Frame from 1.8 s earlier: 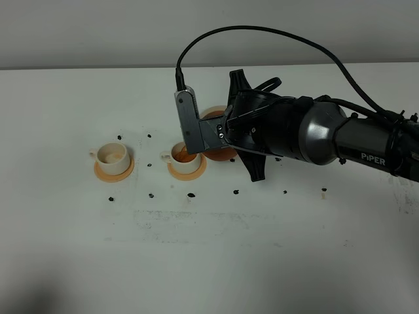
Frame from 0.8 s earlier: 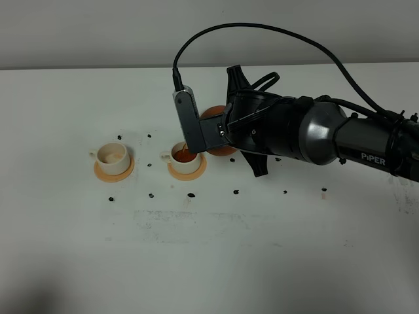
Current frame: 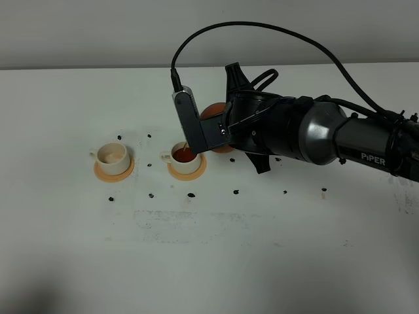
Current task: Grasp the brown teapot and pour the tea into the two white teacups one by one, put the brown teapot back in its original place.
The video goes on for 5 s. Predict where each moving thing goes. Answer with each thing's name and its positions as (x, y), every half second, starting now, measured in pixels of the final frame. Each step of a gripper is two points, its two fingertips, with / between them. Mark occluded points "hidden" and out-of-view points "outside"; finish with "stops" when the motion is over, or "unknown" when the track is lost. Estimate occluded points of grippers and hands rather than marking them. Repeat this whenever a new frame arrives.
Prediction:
brown teapot: (218, 129) (218, 128) (218, 128) (219, 133) (215, 137) (201, 166) (210, 182) (208, 180) (183, 139) (153, 124) (140, 119)
black robot gripper: (243, 131)/(241, 123) (243, 130)/(240, 122) (243, 130)/(241, 122) (244, 137)/(243, 129) (242, 145)/(243, 137) (229, 178)/(232, 170) (235, 195)/(239, 188) (234, 194)/(238, 187) (210, 149)/(214, 141) (183, 131)/(184, 123) (169, 125)/(169, 117)

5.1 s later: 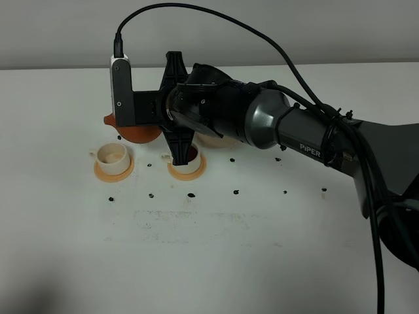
brown teapot: (139, 118) (145, 129) (144, 125) (141, 128) (138, 126) (136, 124) (134, 123) (133, 122) (132, 121) (131, 120) (130, 118)
black robot gripper: (167, 124)/(167, 116) (170, 130)/(168, 122) (169, 124)/(167, 117) (165, 125)/(162, 118) (161, 122)/(157, 116) (159, 119)/(154, 113) (157, 117)/(152, 111) (156, 116)/(150, 110) (155, 116)/(150, 109) (154, 115)/(149, 108) (153, 112)/(147, 107)

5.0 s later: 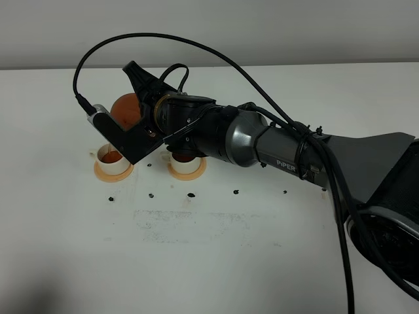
brown teapot: (130, 118) (131, 117) (131, 116) (132, 114) (131, 114) (131, 113) (129, 117) (125, 121) (125, 119) (114, 138) (125, 175)
black robot gripper: (153, 113)/(147, 107) (153, 111)/(147, 105) (153, 110)/(146, 105) (153, 108)/(146, 103) (152, 108)/(145, 103) (152, 107)/(145, 102) (151, 111)/(144, 105) (149, 116)/(144, 110) (154, 122)/(153, 114) (144, 146)/(147, 138) (153, 187)/(156, 179)

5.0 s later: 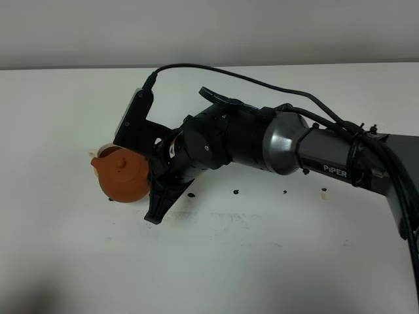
brown teapot: (125, 175) (126, 177) (156, 138) (206, 94) (219, 107) (223, 117) (225, 119) stops
black robot gripper: (153, 186)/(156, 179) (153, 188)/(157, 181) (181, 152)/(185, 145) (226, 112)/(231, 106) (236, 125)/(242, 119) (239, 134)/(244, 128) (240, 137)/(247, 130) (238, 126)/(251, 116) (301, 94)/(316, 82) outside outside

